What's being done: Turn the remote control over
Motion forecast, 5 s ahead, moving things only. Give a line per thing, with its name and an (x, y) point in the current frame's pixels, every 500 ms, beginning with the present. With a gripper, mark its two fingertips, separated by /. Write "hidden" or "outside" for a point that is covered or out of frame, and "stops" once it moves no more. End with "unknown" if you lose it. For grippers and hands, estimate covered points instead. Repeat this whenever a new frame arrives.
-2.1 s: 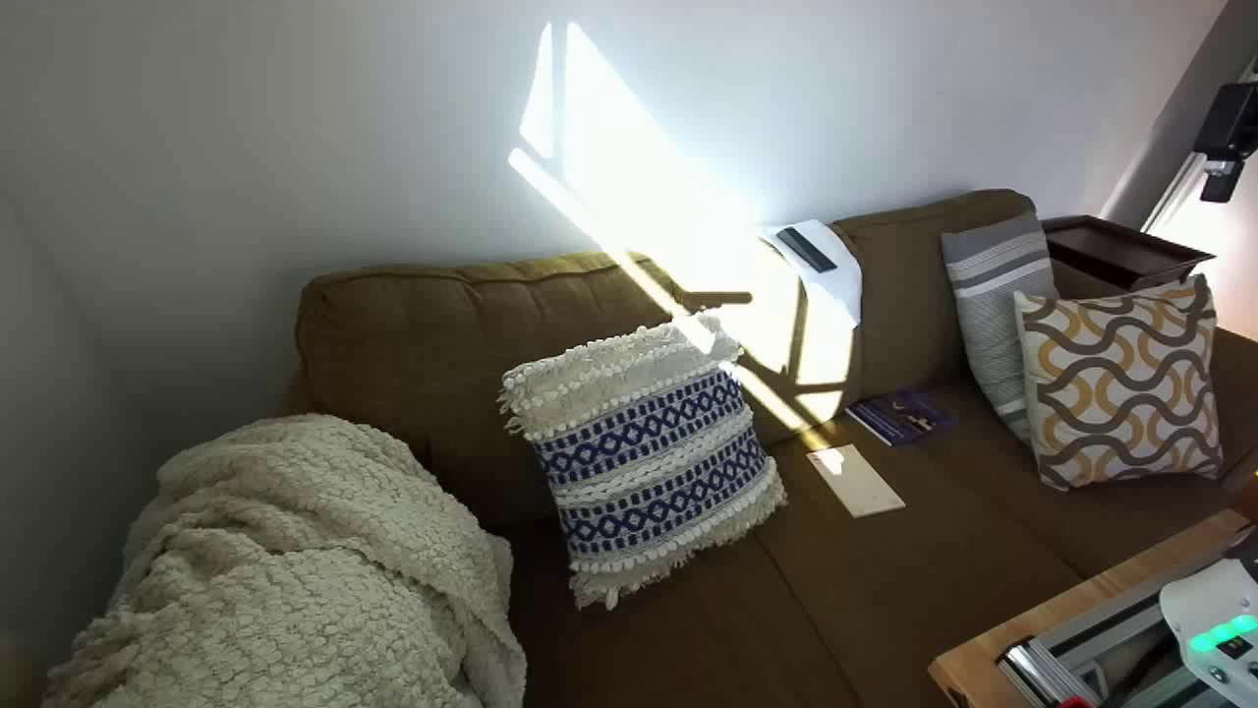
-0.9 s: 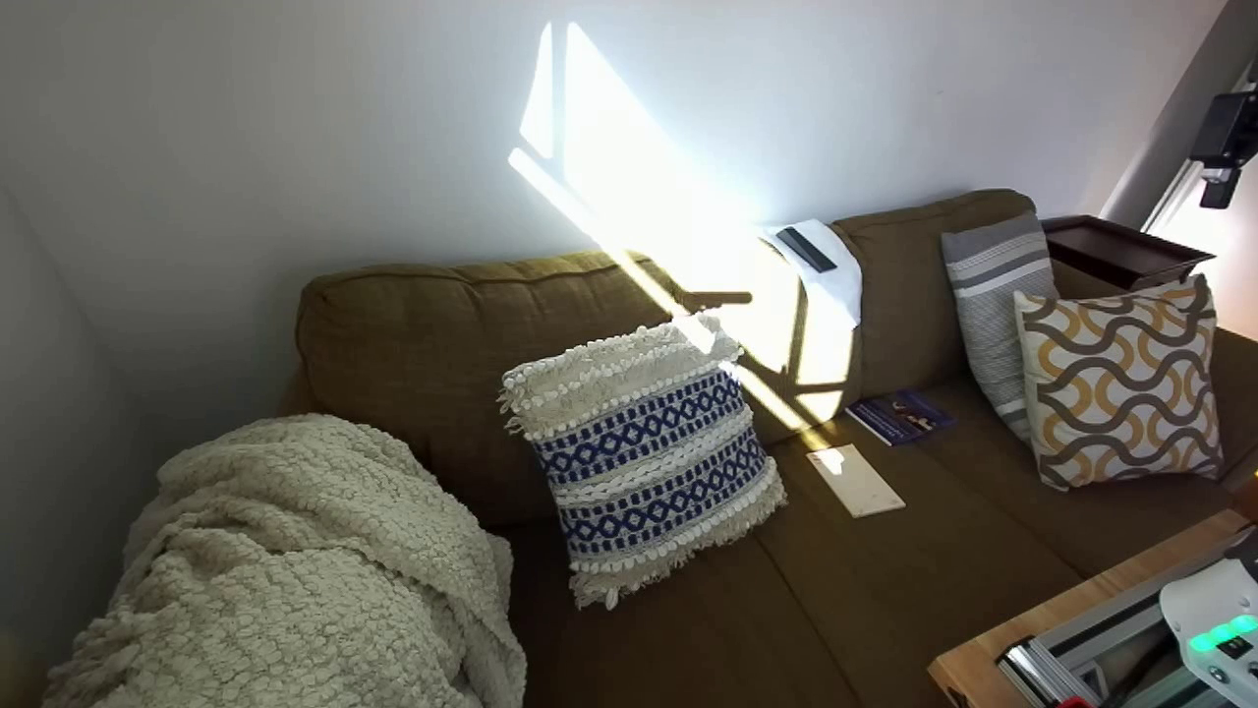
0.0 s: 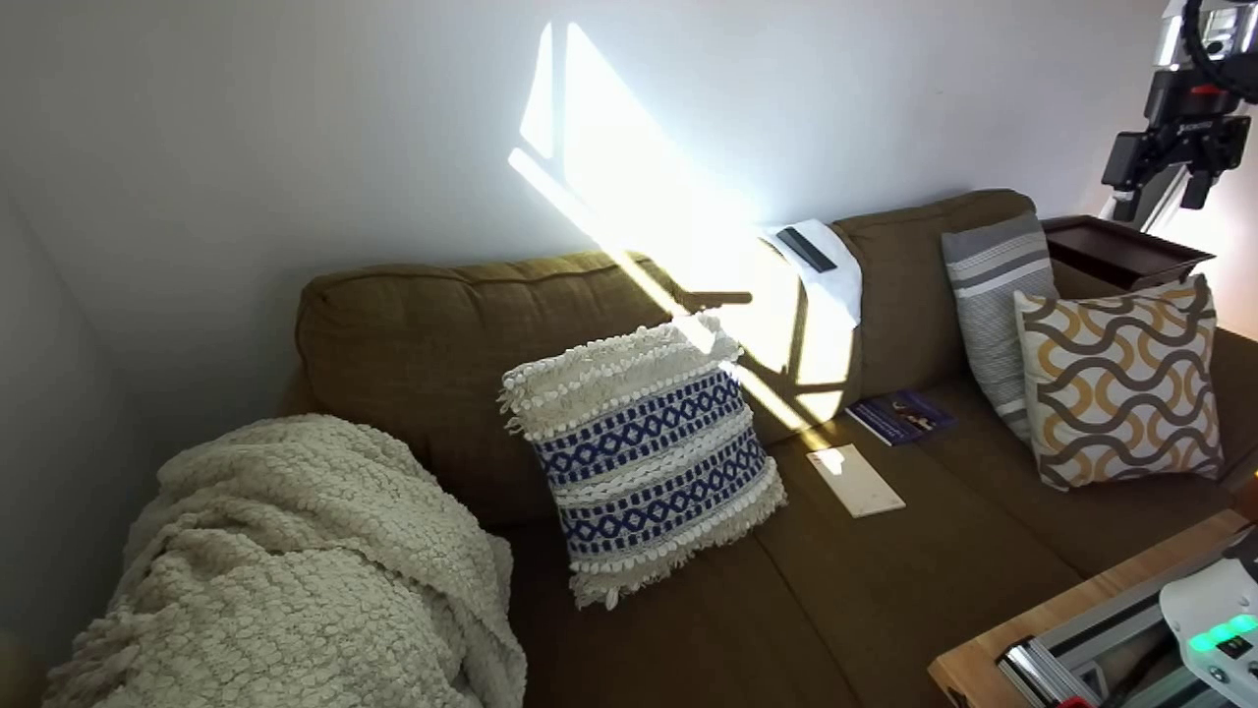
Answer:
gripper: (1190, 209)/(1127, 220) (1182, 204)/(1116, 214) (1071, 200)/(1022, 208) (980, 222)/(947, 227) (966, 228)/(934, 231) (958, 229)/(928, 234) (924, 237)/(899, 255) (904, 252)/(881, 274) (894, 254)/(870, 278) (889, 254)/(865, 278) (878, 259)/(854, 283)

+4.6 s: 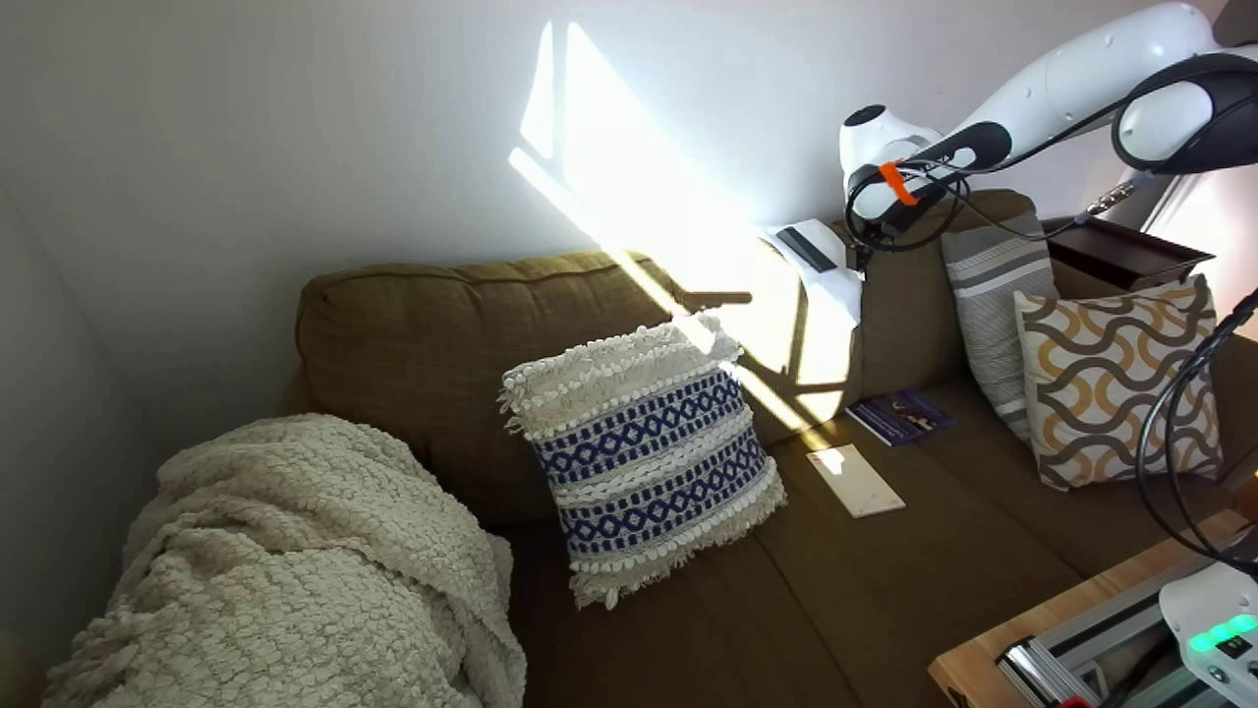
gripper: (889, 253)/(865, 278) (873, 259)/(849, 284) (856, 253)/(830, 278) (847, 253)/(821, 278) (843, 249)/(816, 274) (845, 235)/(818, 261) (845, 242)/(826, 260) (845, 247)/(833, 259) stops

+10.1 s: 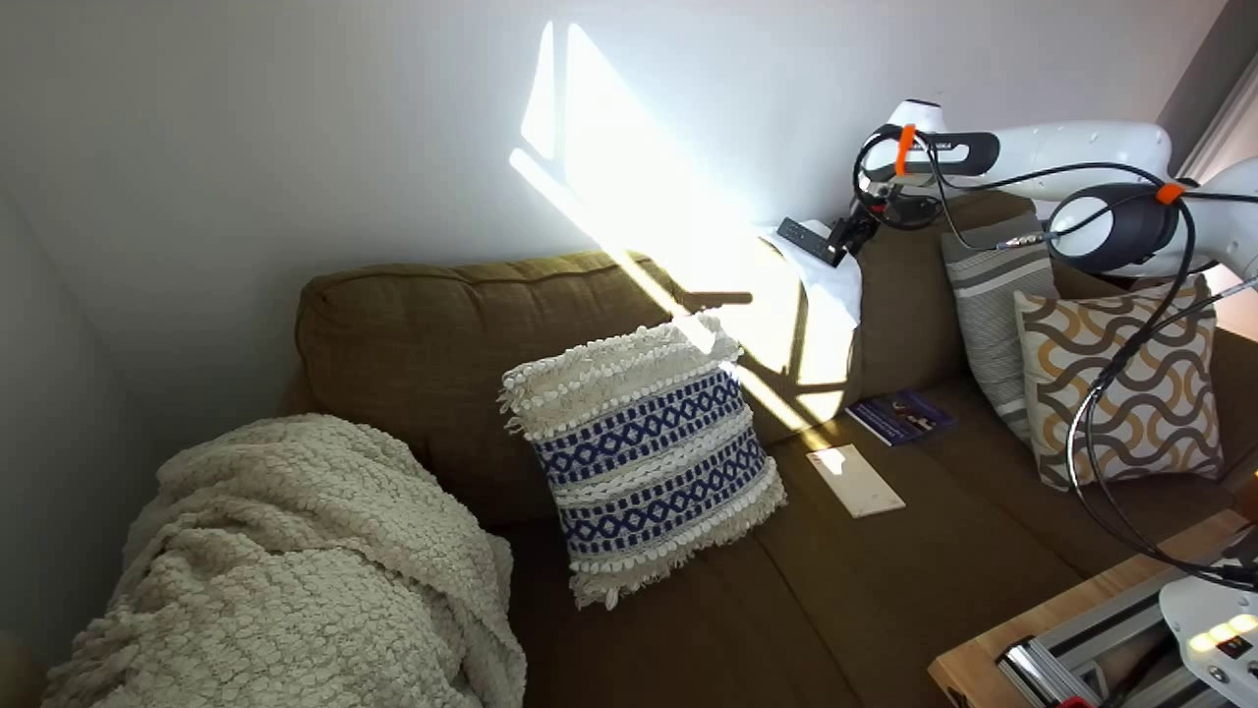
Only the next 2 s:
gripper: (854, 255)/(832, 262) (864, 245)/(840, 256) (868, 243)/(842, 256) (862, 229)/(836, 243) (842, 195)/(815, 208)

